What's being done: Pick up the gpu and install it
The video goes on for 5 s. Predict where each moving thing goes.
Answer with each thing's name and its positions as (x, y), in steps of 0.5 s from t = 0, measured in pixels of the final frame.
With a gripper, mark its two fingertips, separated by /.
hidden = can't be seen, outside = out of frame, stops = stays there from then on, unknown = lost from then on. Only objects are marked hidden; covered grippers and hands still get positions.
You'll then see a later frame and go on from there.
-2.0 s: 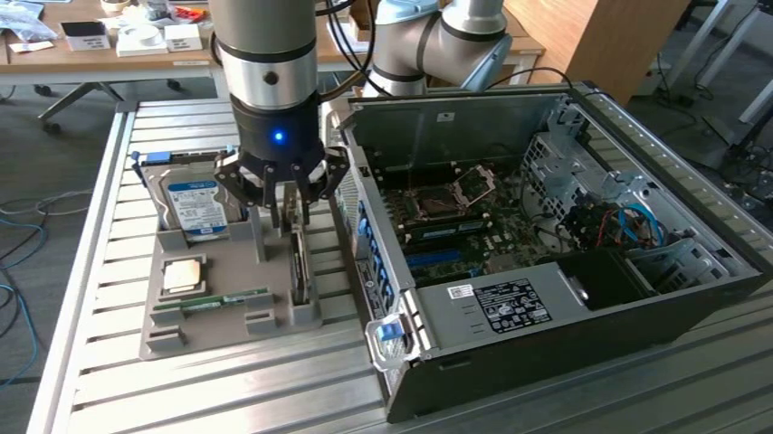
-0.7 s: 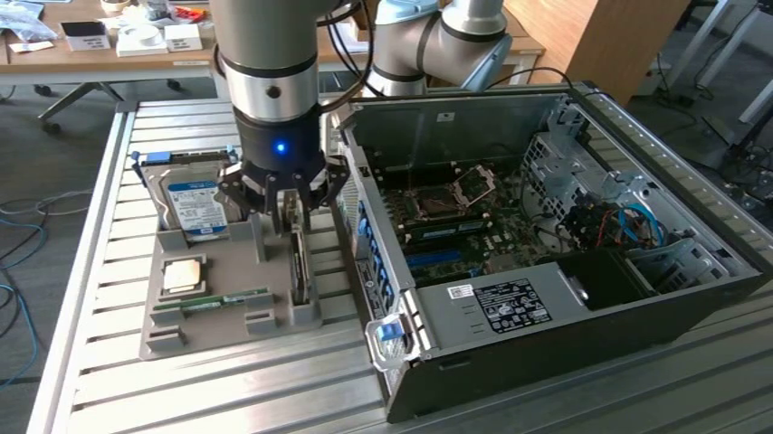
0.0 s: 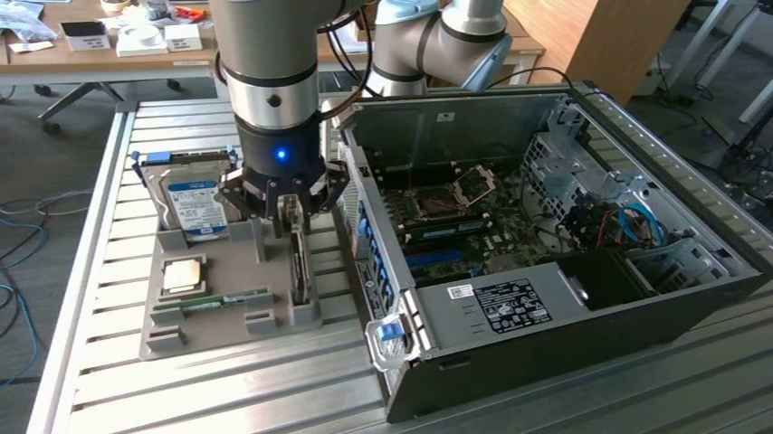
gripper: (307, 230)/(281, 233) (307, 231)/(282, 234) (307, 231)/(282, 234) (308, 234)/(282, 237) (308, 234)/(282, 237) (310, 235)/(284, 238) (310, 239)/(285, 242) (310, 243)/(285, 246) (311, 247)/(286, 250) (311, 251)/(287, 254) (311, 253)/(287, 256)

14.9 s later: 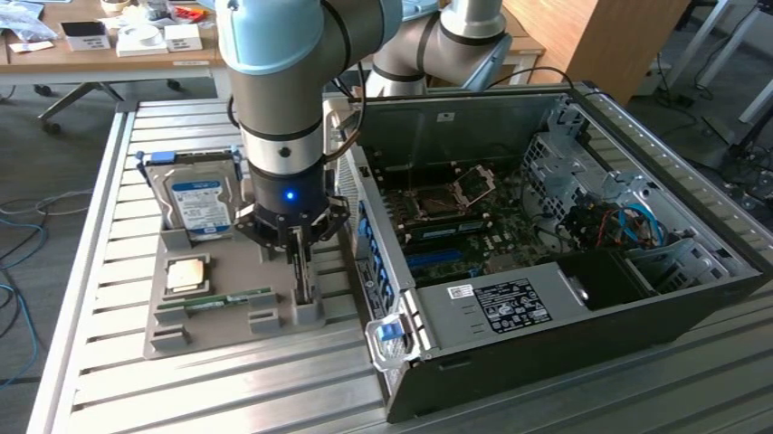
graphics card: (300, 254) (300, 254) (300, 254) (300, 254) (300, 254) (300, 254) (300, 250) (299, 243) (297, 233) (296, 221) (295, 208)
gripper: (307, 256)/(294, 258) (307, 256)/(294, 258) (307, 256)/(294, 258) (307, 256)/(294, 258) (307, 256)/(294, 258) (307, 256)/(294, 258) (306, 253)/(294, 255) (306, 247)/(293, 248) (305, 237)/(292, 239) (304, 227)/(290, 228) (304, 217)/(289, 218)

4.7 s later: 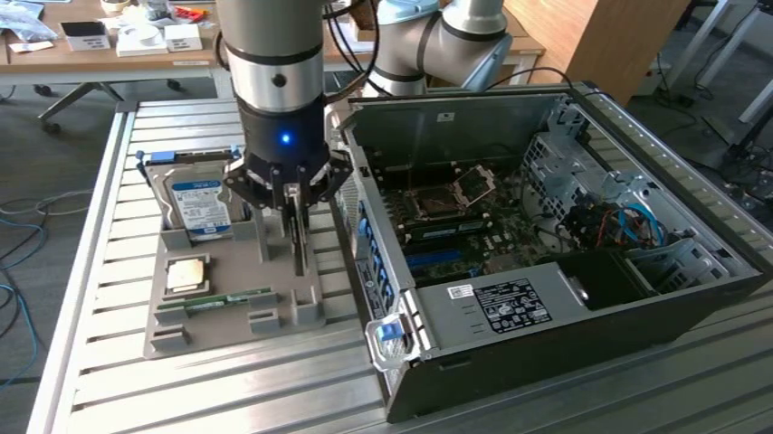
graphics card: (296, 216) (295, 202) (294, 189) (292, 175) (291, 162) (290, 148) (290, 135) (290, 133) stops
gripper: (304, 223)/(290, 224) (303, 213)/(289, 214) (303, 203)/(287, 204) (301, 189)/(286, 191) (300, 174)/(284, 175) (299, 160)/(283, 161) (298, 147)/(281, 148) stops

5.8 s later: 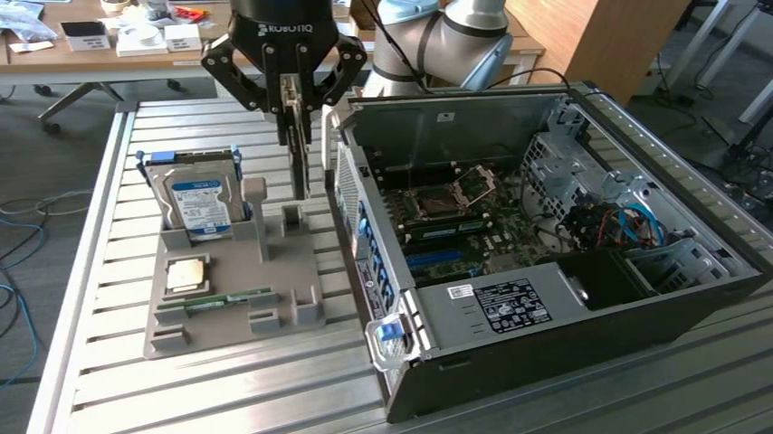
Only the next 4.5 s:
graphics card: (295, 127) (303, 126) (312, 125) (321, 125) (331, 123) (342, 122) (355, 122) (368, 121) (380, 121) (389, 121)
gripper: (304, 140)/(286, 142) (310, 139)/(293, 141) (318, 138)/(300, 139) (326, 136)/(309, 138) (334, 135)/(318, 136) (345, 134)/(328, 135) (357, 132)/(340, 133) (368, 130)/(352, 132) (379, 129)/(364, 130) (391, 127)/(376, 128)

